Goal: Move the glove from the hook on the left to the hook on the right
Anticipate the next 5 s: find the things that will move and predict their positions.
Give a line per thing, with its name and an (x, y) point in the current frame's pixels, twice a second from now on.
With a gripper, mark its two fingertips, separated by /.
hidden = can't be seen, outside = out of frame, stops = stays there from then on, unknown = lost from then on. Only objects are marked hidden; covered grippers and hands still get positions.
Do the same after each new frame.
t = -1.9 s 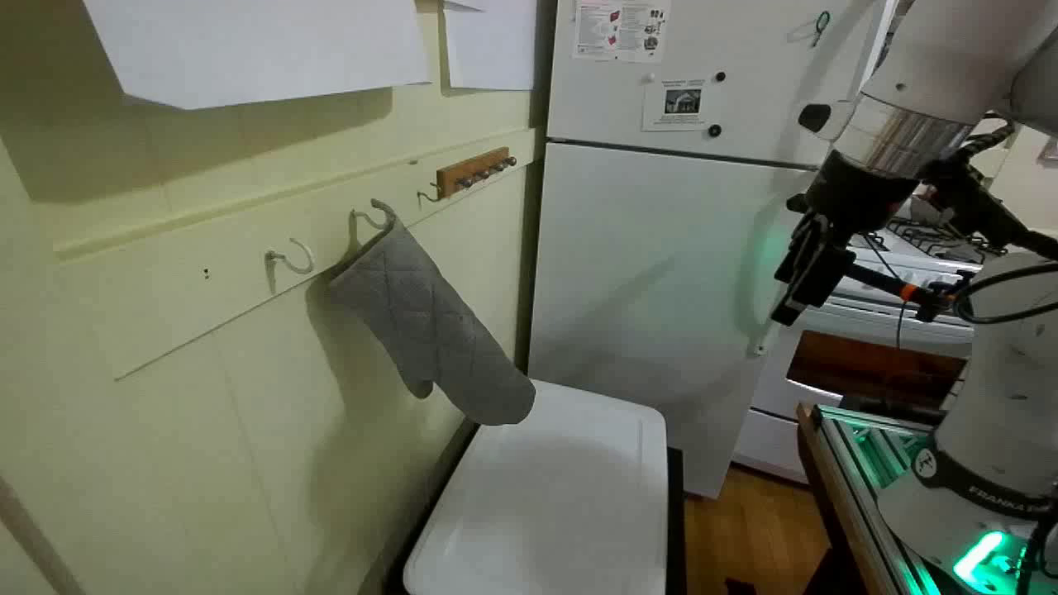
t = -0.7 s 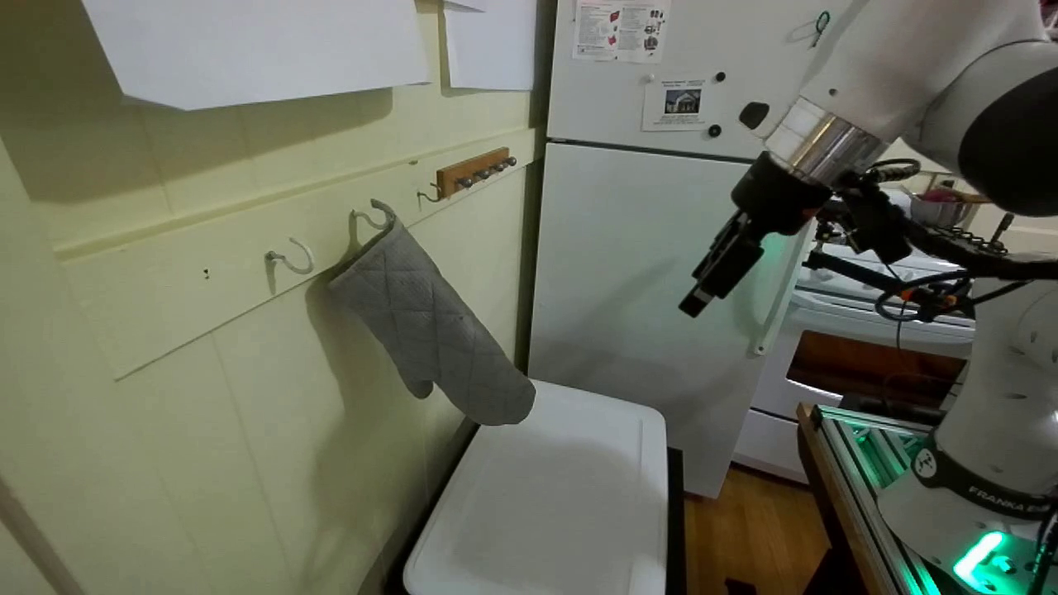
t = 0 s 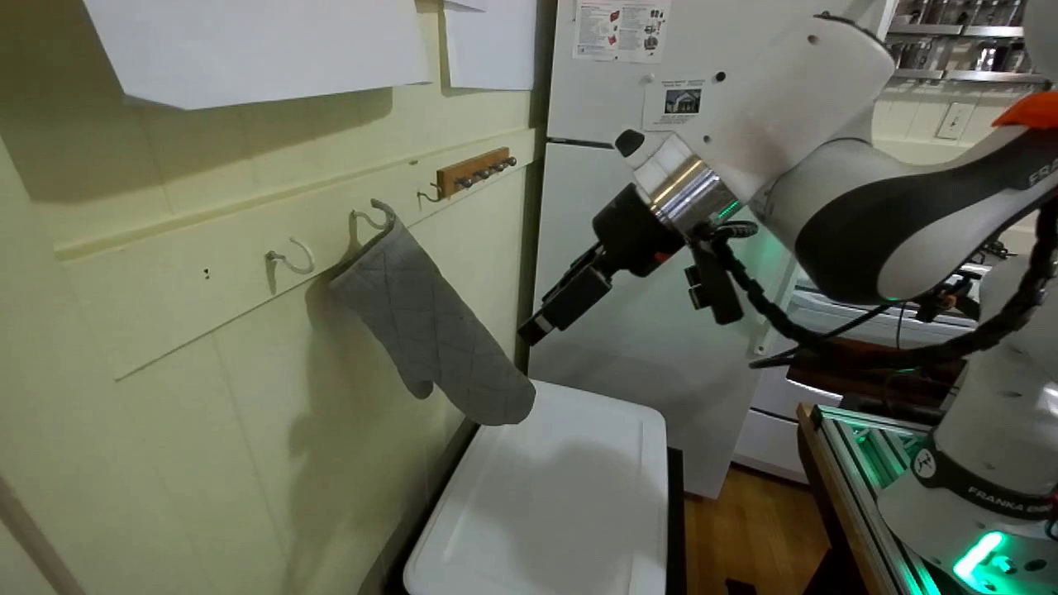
gray quilted oven glove: (435, 324) (435, 324) (435, 324) (435, 324) (435, 324) (426, 330) (419, 317) (422, 284) (427, 263) (436, 255) (471, 263)
gripper: (546, 306)/(527, 338) (518, 304)/(493, 334) (511, 302)/(488, 336) (488, 293)/(467, 335) (473, 276)/(443, 320) (447, 331)/(424, 358) (429, 319)/(423, 324) (437, 286)/(430, 289) (442, 257)/(434, 257) (449, 247)/(441, 245) (485, 261)/(478, 260)

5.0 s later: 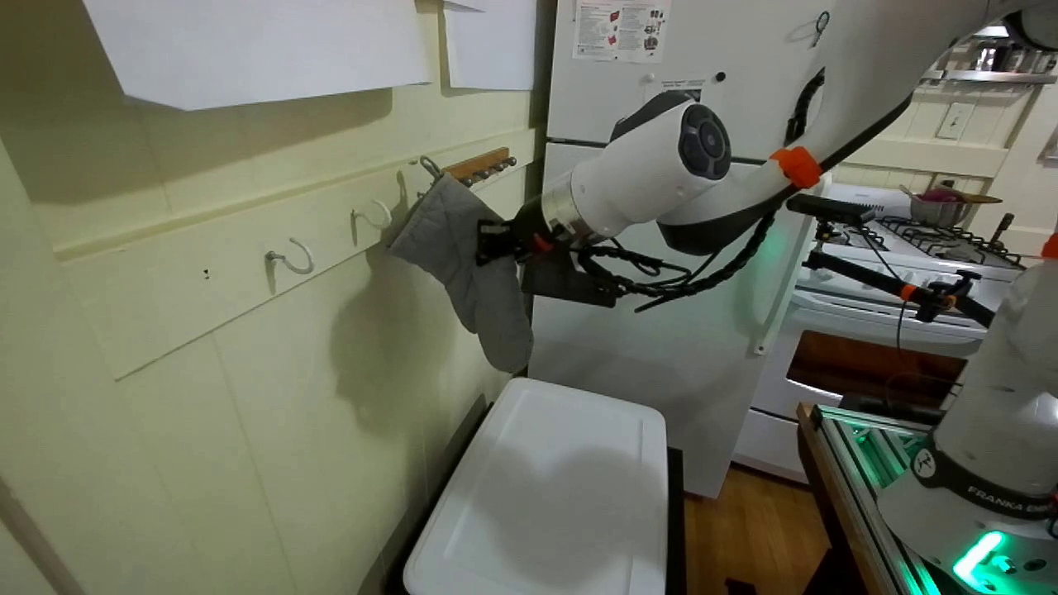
gray quilted oven glove: (471, 263) (496, 261) (496, 273) (494, 287) (511, 259) (525, 250) stops
gripper: (485, 261)/(478, 260) (506, 260)/(499, 260) (503, 277)/(498, 278) (502, 290)/(498, 292) (519, 257)/(515, 260) (535, 245)/(531, 248) (530, 238)/(527, 242) (526, 237)/(523, 240) stops

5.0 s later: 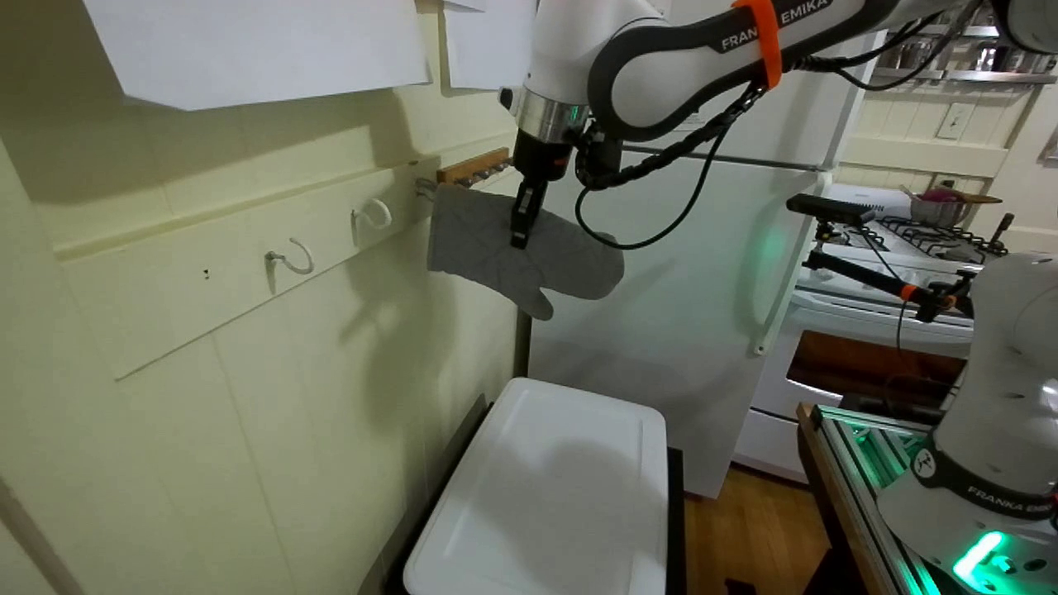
gripper: (520, 241)/(519, 246) (519, 227)/(518, 231) (519, 235)/(517, 239) (522, 248)/(520, 252) (525, 252)/(524, 256) (524, 236)/(523, 240) (526, 211)/(525, 215) (531, 224)/(529, 228) (530, 239)/(528, 244) (530, 239)/(528, 244) (525, 227)/(524, 231)

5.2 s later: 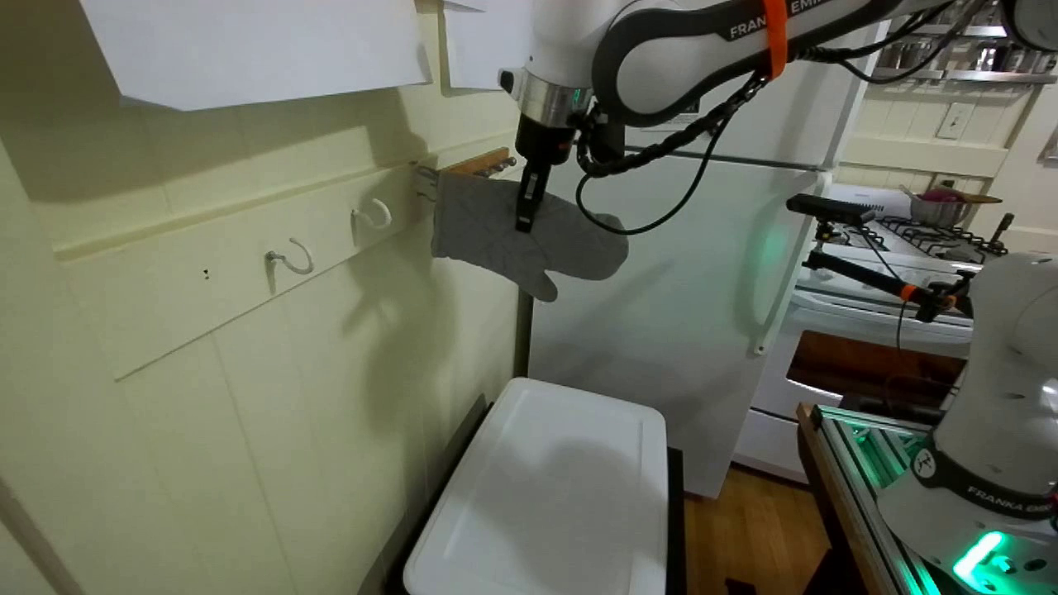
gray quilted oven glove: (522, 233) (530, 248) (532, 255) (526, 236) (526, 229) (538, 245) (535, 242) (527, 241) stops
gripper: (525, 224)/(523, 229) (531, 239)/(530, 243) (532, 246)/(531, 250) (527, 227)/(526, 232) (528, 220)/(526, 225) (541, 239)/(539, 244) (537, 237)/(535, 242) (528, 231)/(526, 235) (521, 233)/(518, 238) stops

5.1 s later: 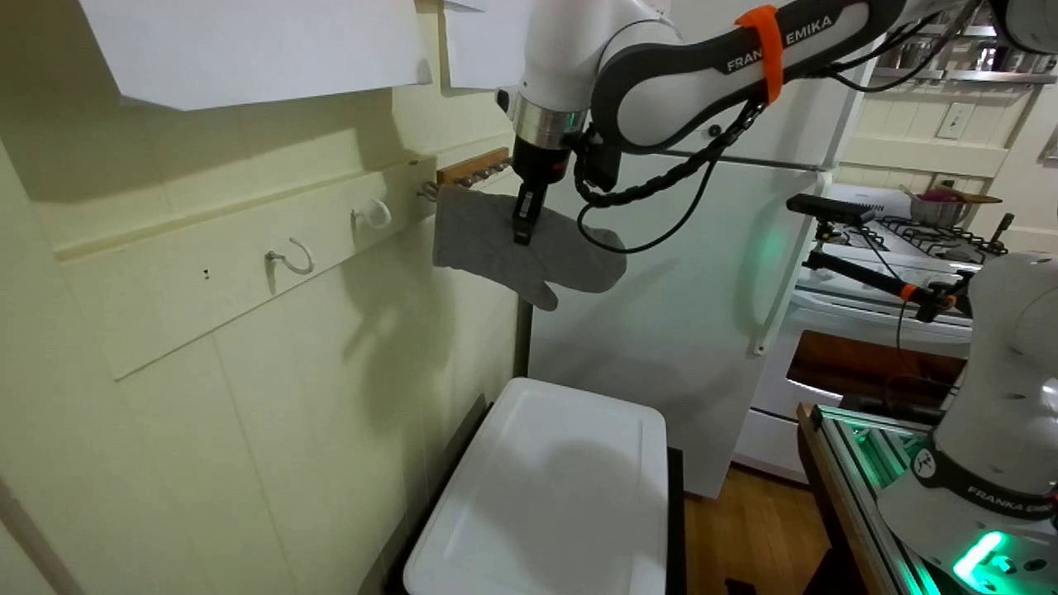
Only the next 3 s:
gray quilted oven glove: (522, 245) (523, 244) (520, 267) (448, 296) (441, 303) (434, 304) (443, 299)
gripper: (524, 236)/(522, 241) (524, 237)/(523, 241) (532, 254)/(531, 259) (540, 255)/(533, 276) (564, 270)/(543, 300) (574, 284)/(549, 310) (595, 300)/(571, 324)

